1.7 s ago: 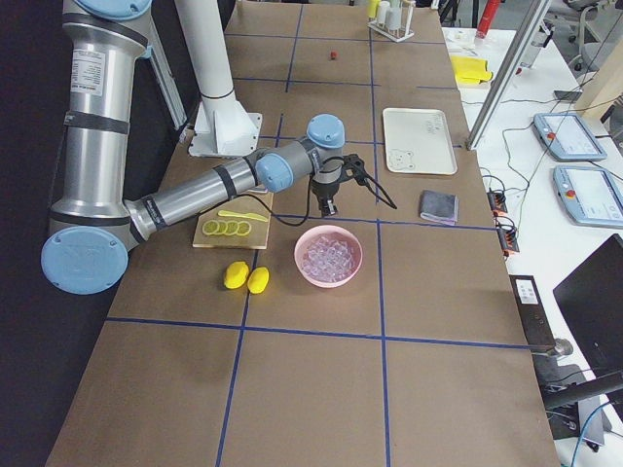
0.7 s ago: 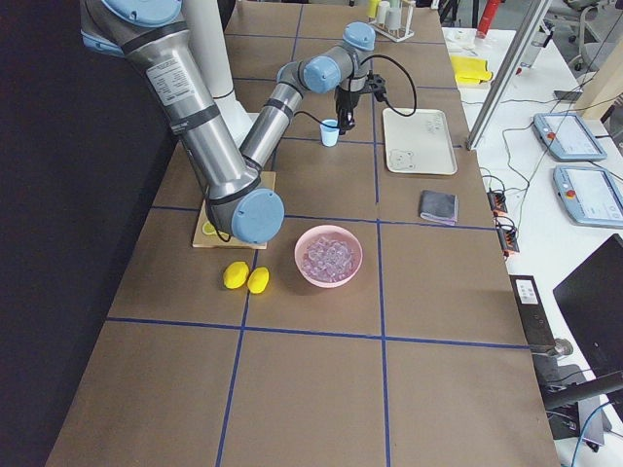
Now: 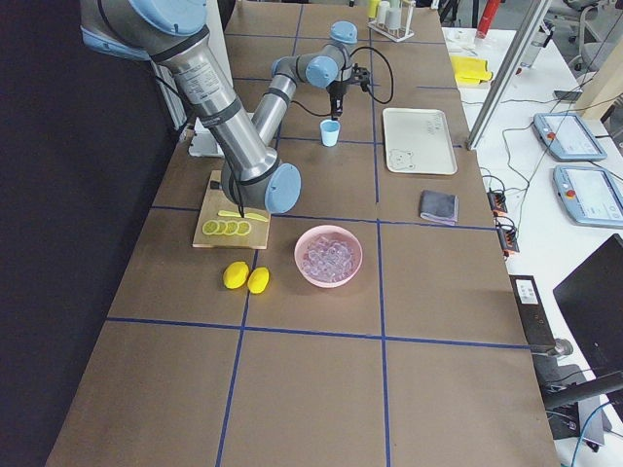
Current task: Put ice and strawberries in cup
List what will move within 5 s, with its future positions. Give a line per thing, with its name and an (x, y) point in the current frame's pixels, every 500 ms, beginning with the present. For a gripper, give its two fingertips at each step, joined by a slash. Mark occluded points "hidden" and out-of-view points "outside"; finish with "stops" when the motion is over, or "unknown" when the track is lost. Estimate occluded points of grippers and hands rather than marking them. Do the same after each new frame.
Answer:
robot's left gripper: outside/(349, 7) (350, 0)/(349, 7) (350, 0)/(349, 8) (350, 0)/(349, 8) (350, 1)/(349, 8) (350, 0)/(349, 8) (350, 1)/(349, 8) (350, 2)/(348, 9) (346, 7)/(346, 15) (338, 22)/(338, 30) (335, 36)/(335, 46)
robot's right gripper: (333, 116)/(334, 120) (331, 116)/(332, 120) (330, 119)/(330, 123) (327, 120)/(328, 124) (327, 119)/(328, 124) (327, 119)/(328, 123) (328, 116)/(329, 124) (331, 104)/(334, 121) (341, 107)/(345, 124) (358, 121)/(365, 139) (364, 129)/(372, 148)

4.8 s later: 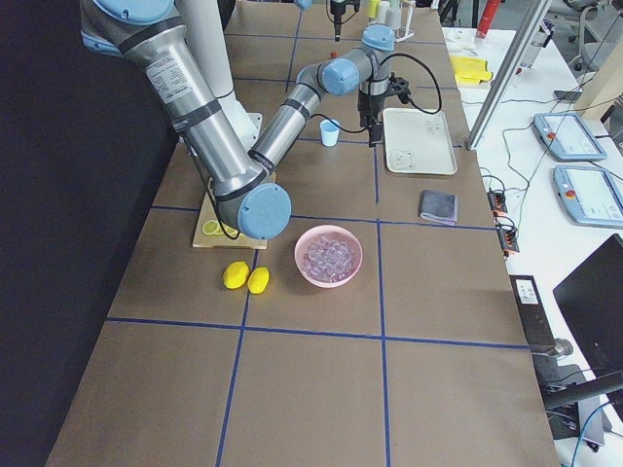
red strawberry: (333, 55) (333, 55) (333, 55) (333, 55) (333, 55) (333, 55) (333, 52) (332, 44) (331, 36) (334, 42) (338, 53)
robot's left gripper: (335, 32)/(335, 41) (334, 43)/(335, 53) (334, 48)/(334, 57) (333, 49)/(333, 58) (333, 51)/(333, 58) (332, 53)/(332, 57) (331, 53)/(331, 56) (330, 50)/(331, 52) (330, 35)/(330, 38) (339, 27)/(339, 30) (335, 52)/(335, 55)
robot's right gripper: (363, 128)/(371, 146) (364, 129)/(372, 148) (364, 129)/(373, 148) (364, 129)/(373, 148) (364, 129)/(373, 148) (364, 129)/(373, 148) (365, 129)/(373, 148) (367, 128)/(375, 148) (371, 138)/(380, 158) (375, 166)/(388, 186) (369, 200)/(382, 226)

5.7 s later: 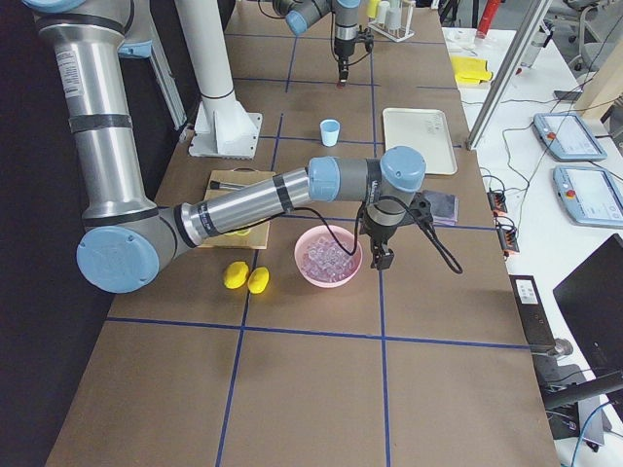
red strawberry: (342, 85) (339, 96) (337, 108) (335, 120) hidden hidden hidden hidden hidden hidden hidden
robot's left gripper: (340, 83)/(341, 87) (336, 102)/(337, 106) (333, 112)/(334, 116) (334, 117)/(334, 122) (331, 118)/(331, 123) (329, 113)/(330, 125) (330, 107)/(331, 120) (345, 87)/(345, 100) (360, 53)/(358, 66) (362, 17)/(358, 29) outside/(352, 7)
robot's right gripper: (363, 235)/(374, 265) (367, 254)/(379, 285) (367, 258)/(378, 290) (367, 259)/(378, 291) (368, 259)/(379, 291) (368, 259)/(379, 292) (368, 260)/(379, 292) (367, 261)/(377, 294) (366, 264)/(376, 297) (368, 268)/(377, 301) (373, 277)/(383, 311)

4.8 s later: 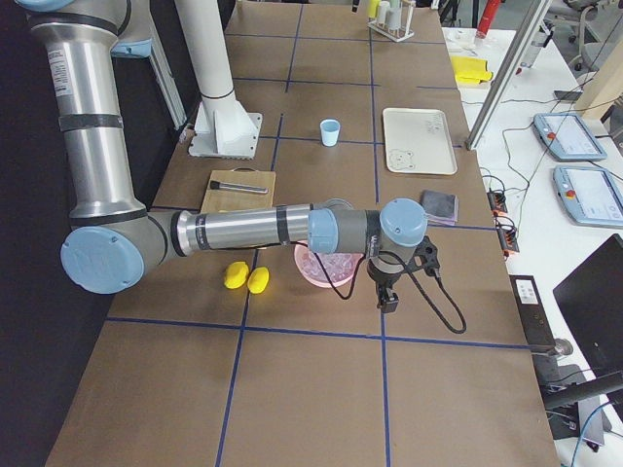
robot's left gripper: (356, 2)/(353, 12) outside stops
robot's right gripper: (371, 272)/(381, 305) (377, 282)/(386, 316) (379, 281)/(387, 315) (381, 279)/(390, 314) (382, 280)/(390, 314) (380, 281)/(389, 315) (377, 286)/(384, 321) (359, 300)/(363, 336) (355, 308)/(359, 345) stops

